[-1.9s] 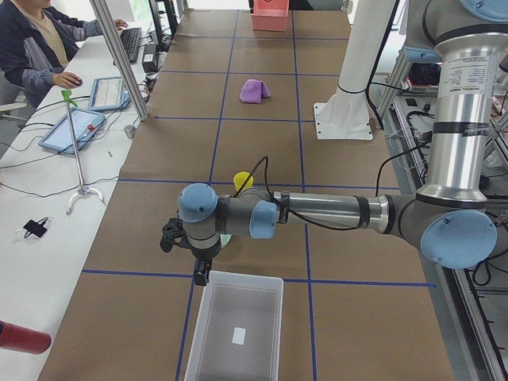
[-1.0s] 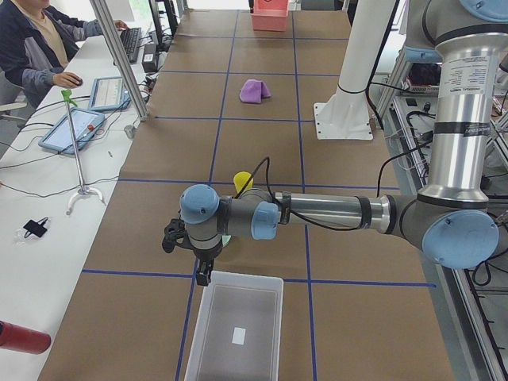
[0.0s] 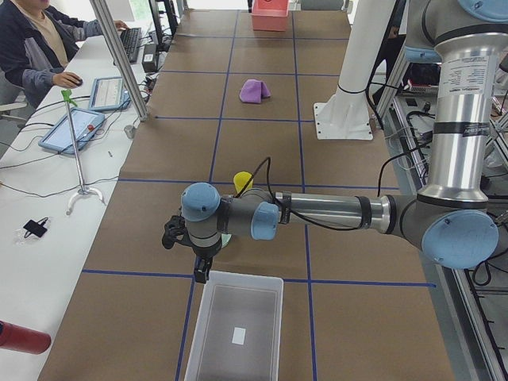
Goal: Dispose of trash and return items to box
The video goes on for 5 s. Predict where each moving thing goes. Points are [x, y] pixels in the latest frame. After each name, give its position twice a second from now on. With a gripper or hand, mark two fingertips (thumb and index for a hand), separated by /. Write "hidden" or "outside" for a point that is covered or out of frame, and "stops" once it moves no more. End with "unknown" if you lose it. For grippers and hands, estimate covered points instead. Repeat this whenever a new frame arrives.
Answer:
pale green bowl: [216, 236] [216, 236] [216, 236] [216, 236] [216, 236] [216, 236] hidden hidden hidden [205, 237] [212, 255]
robot's left gripper: [205, 279]/[214, 251] [203, 278]/[214, 251] [203, 273]/[214, 247] [203, 257]/[213, 232] [200, 249]/[208, 226] [198, 253]/[206, 232] [200, 253]/[208, 235] [206, 245]/[208, 241] [208, 230]/[209, 229] [198, 239]/[198, 238] [194, 279]/[194, 278]

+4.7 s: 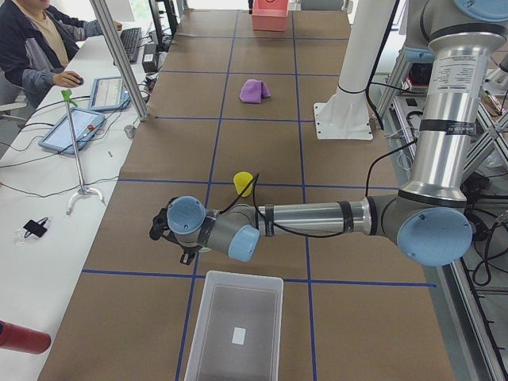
pale green bowl: [205, 237] [218, 271] [231, 305] [244, 339] [246, 345] hidden hidden hidden [242, 353] stops
hand on the left: [75, 76]/[83, 79] [75, 76]/[82, 80] [74, 77]/[82, 80] [74, 77]/[81, 81] [74, 77]/[81, 81] [83, 71]/[90, 75] [100, 61]/[107, 63] [107, 56]/[114, 59] [103, 55]/[111, 59] [87, 53]/[94, 56] [81, 63]/[89, 67]
robot's left gripper: [194, 255]/[195, 254] [199, 310]/[199, 309] [233, 351]/[233, 350] [244, 367]/[244, 365] [248, 374]/[248, 373] [245, 370]/[245, 369] [240, 368]/[240, 360] [214, 344]/[218, 311] [198, 270]/[203, 241] [211, 210]/[215, 187] [233, 188]/[237, 169]

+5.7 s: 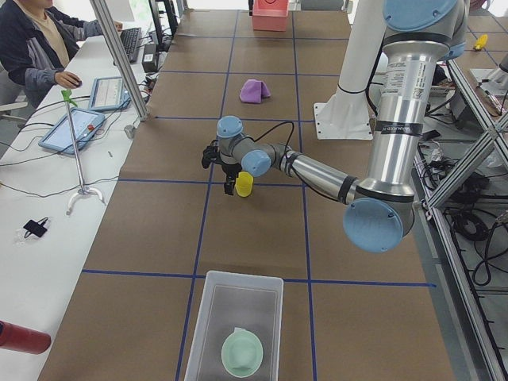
yellow cup: [244, 184] [244, 184] [238, 188] [232, 192] [226, 197] [223, 240] [221, 285] [220, 295] [222, 299] [226, 298] [227, 300]
robot's left gripper: [230, 195]/[235, 179] [235, 195]/[239, 181] [239, 194]/[242, 187] [241, 184]/[241, 183] [222, 199]/[223, 198] [205, 252]/[206, 251] [212, 295]/[213, 294] [209, 314]/[210, 313] [217, 311]/[218, 311] [223, 309]/[223, 308] [225, 310]/[226, 309]

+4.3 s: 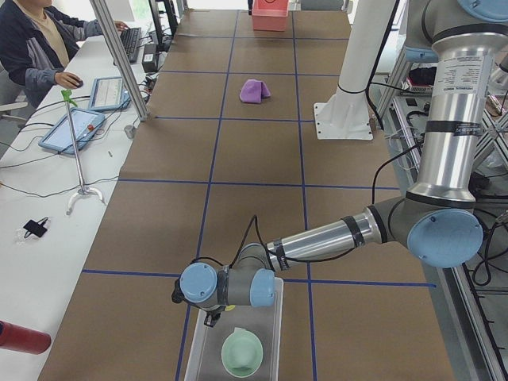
robot's left gripper: [221, 309]/[221, 308] [224, 309]/[225, 308] [224, 316]/[228, 304] [210, 305]/[222, 277] [202, 266]/[213, 239] [206, 225]/[215, 200] [206, 218]/[213, 194] [204, 217]/[211, 193] [209, 216]/[217, 193] [213, 216]/[221, 192] [214, 216]/[222, 193]
robot's right gripper: [249, 18]/[249, 12] [250, 18]/[250, 12] [250, 18]/[250, 12] [249, 18]/[250, 12] [247, 21]/[247, 15] [243, 38]/[244, 33] [254, 59]/[255, 54] [259, 75]/[264, 70] [257, 81]/[264, 76] [253, 88]/[261, 83] [256, 87]/[257, 86]

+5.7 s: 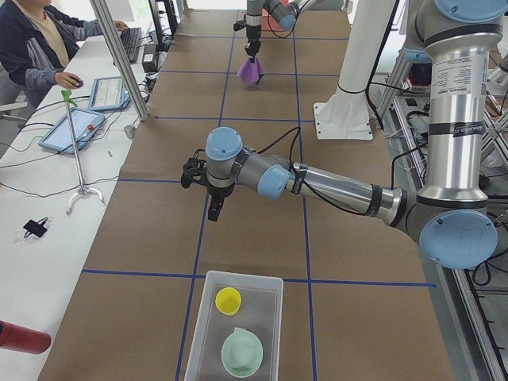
purple cloth: [251, 72] [259, 44] [267, 17] [271, 5] [271, 9] [271, 14] stops
robot's left gripper: [215, 219]/[222, 196] [217, 224]/[224, 200] [217, 227]/[224, 203] [216, 230]/[223, 206] [214, 232]/[221, 208] [211, 244]/[220, 220] [212, 264]/[222, 239] [212, 284]/[219, 255] stops
robot's right gripper: [253, 52]/[253, 52] [260, 18]/[261, 18] outside outside [272, 2]/[272, 1] [268, 3]/outside [257, 1]/outside [250, 8]/[249, 2] [247, 9]/[246, 3] stops

